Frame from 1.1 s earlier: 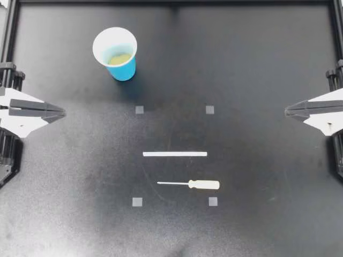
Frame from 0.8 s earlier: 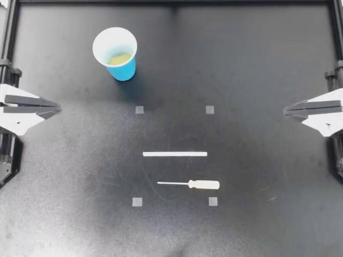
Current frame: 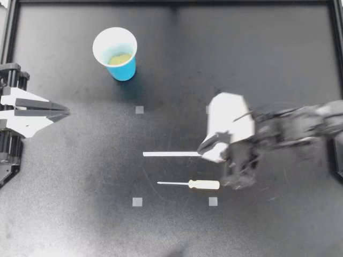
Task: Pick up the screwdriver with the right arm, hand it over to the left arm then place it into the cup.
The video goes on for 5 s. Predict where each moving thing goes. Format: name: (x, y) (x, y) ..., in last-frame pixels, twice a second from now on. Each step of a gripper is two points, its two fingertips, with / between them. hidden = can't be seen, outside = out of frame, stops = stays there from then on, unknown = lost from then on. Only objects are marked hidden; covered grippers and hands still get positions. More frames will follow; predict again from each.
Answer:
yellow-handled screwdriver: (192, 184) (192, 184) (192, 184) (192, 184) (190, 183) (181, 180) (163, 159) (145, 128) (138, 126) stops
robot's left gripper: (62, 111)/(62, 115) (63, 114)/(62, 119) (61, 114)/(60, 118) (61, 114)/(60, 118) (60, 114)/(60, 118) (73, 114)/(73, 124) (99, 103)/(97, 138) (117, 102)/(116, 138) (126, 101)/(124, 137) (128, 118)/(128, 120) (128, 118)/(128, 120)
robot's right gripper: (200, 158)/(201, 147) (196, 186)/(197, 159) (195, 193)/(195, 167) (194, 193)/(194, 172) (195, 187)/(195, 180) (185, 185)/(185, 180) (168, 161)/(168, 156) (151, 132)/(151, 126) (143, 131)/(143, 125) (142, 130)/(143, 124) (141, 144)/(143, 108)

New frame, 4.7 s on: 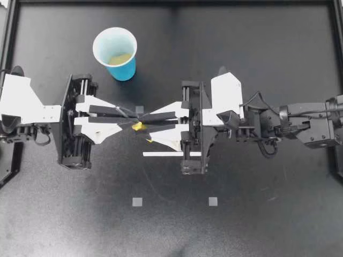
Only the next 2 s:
yellow-handled screwdriver: (136, 125) (137, 124) (129, 96) (121, 69) (115, 47)
robot's left gripper: (128, 118)/(128, 120) (127, 118)/(127, 120) (107, 53)/(108, 54) (108, 32)/(109, 33) (100, 20)/(116, 42)
robot's right gripper: (142, 130)/(143, 123) (141, 145)/(144, 107) (176, 125)/(178, 86) (179, 125)/(181, 86) (180, 125)/(182, 86)

